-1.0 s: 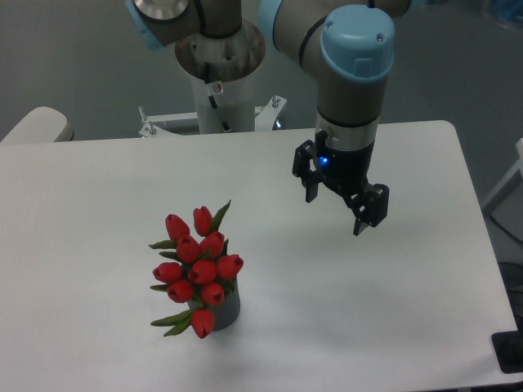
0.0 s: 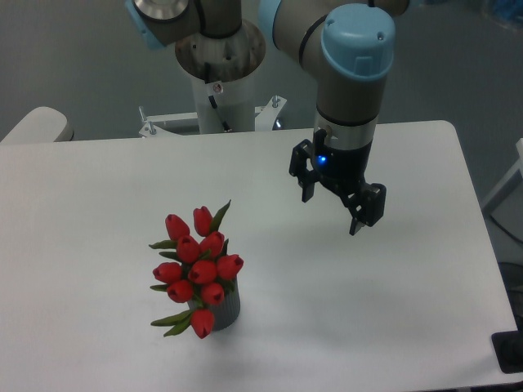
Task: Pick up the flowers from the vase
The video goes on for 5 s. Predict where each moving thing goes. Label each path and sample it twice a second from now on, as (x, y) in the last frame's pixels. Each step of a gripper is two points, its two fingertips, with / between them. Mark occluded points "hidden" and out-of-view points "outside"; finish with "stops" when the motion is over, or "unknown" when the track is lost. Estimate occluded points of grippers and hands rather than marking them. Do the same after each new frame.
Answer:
gripper: (356, 228)/(311, 199) (317, 240)/(273, 209) (298, 247)/(256, 213) (273, 258)/(234, 222) (244, 270)/(208, 232) (242, 278)/(206, 240) (234, 283)/(200, 245) (227, 288)/(193, 248) (218, 288)/(192, 257) (215, 287)/(197, 264) (215, 284)/(200, 267)

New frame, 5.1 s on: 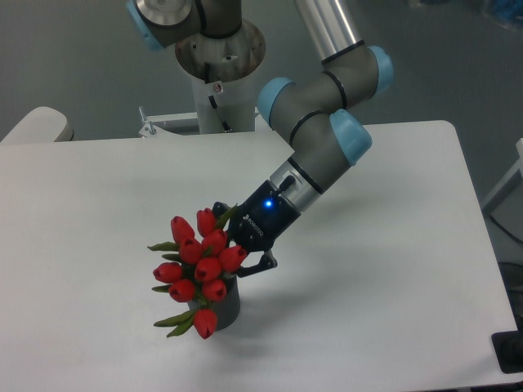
red tulip bouquet: (202, 269) (206, 258) (210, 247) (216, 240) (222, 232) (237, 223) (289, 214) (358, 212) (401, 209) (409, 204) (413, 201)
gripper: (214, 283)/(200, 266) (214, 271)/(199, 254) (217, 262)/(200, 244) (221, 256)/(202, 238) (229, 250)/(208, 231) (233, 245)/(210, 225) (284, 237)/(261, 220) (352, 241)/(328, 227) (389, 225)/(365, 211) (394, 220)/(370, 206) (390, 221)/(366, 208)

